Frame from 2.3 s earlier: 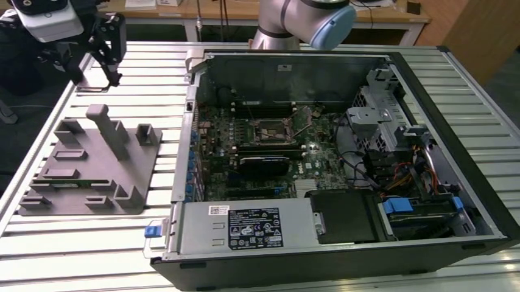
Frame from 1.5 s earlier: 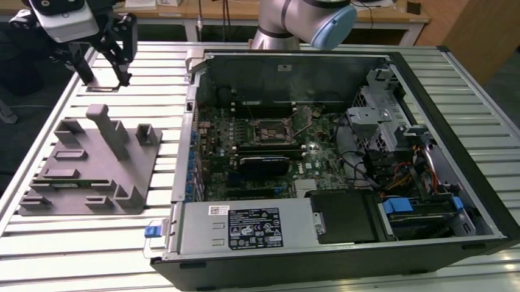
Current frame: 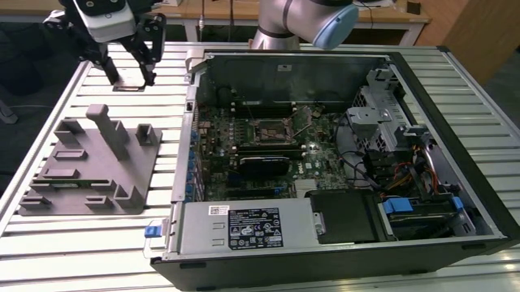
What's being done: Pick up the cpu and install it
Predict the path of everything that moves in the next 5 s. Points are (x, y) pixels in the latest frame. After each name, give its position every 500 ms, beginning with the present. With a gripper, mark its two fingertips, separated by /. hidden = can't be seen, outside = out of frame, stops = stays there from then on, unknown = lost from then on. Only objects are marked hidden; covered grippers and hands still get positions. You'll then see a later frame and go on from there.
silver square CPU: (129, 79) (138, 79) (146, 79) (154, 79) (165, 79) (177, 79) (188, 79) (200, 79) (213, 79) (222, 80) (229, 81)
gripper: (150, 81)/(120, 81) (158, 81)/(128, 81) (166, 81)/(136, 81) (175, 81)/(145, 81) (184, 81)/(155, 80) (195, 81)/(166, 80) (207, 81)/(178, 80) (220, 81)/(191, 80) (231, 81)/(202, 81) (239, 82)/(211, 81) (245, 83)/(217, 82)

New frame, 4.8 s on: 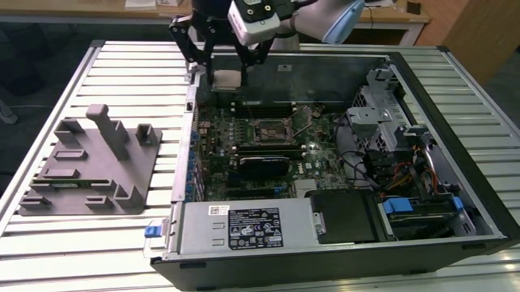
silver square CPU: (227, 80) (233, 82) (238, 84) (241, 86) (245, 89) (249, 91) (253, 94) (257, 97) (261, 99) (265, 101) (269, 102)
gripper: (242, 82)/(214, 82) (249, 84)/(221, 83) (252, 86)/(225, 85) (255, 88)/(228, 88) (259, 91)/(232, 91) (262, 94)/(236, 93) (266, 97)/(240, 96) (268, 99)/(243, 99) (272, 101)/(247, 100) (277, 102)/(252, 102) (281, 103)/(257, 103)

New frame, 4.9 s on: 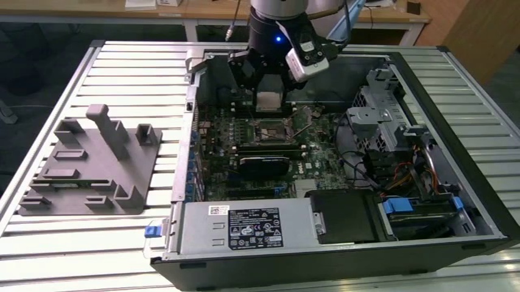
silver square CPU: (269, 101) (271, 103) (273, 104) (275, 106) (277, 108) stops
gripper: (280, 103)/(256, 103) (284, 105)/(261, 104) (287, 107)/(264, 106) (288, 108)/(265, 108) stops

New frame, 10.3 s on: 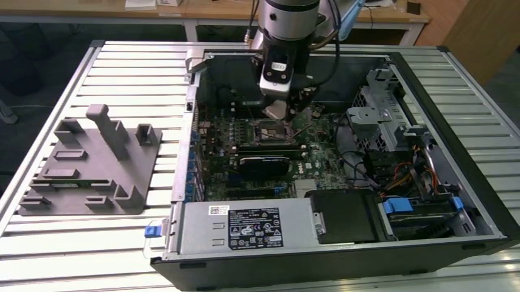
silver square CPU: (277, 109) (277, 110) (277, 110) (277, 111) (277, 111) (277, 113) (277, 114) (277, 116) (277, 118) stops
gripper: (288, 118)/(271, 106) (287, 119)/(272, 106) (287, 120)/(273, 106) (286, 120)/(274, 106) (285, 121)/(275, 106) (284, 122)/(276, 107) (283, 124)/(277, 109) (282, 126)/(277, 110) (282, 130)/(276, 114) stops

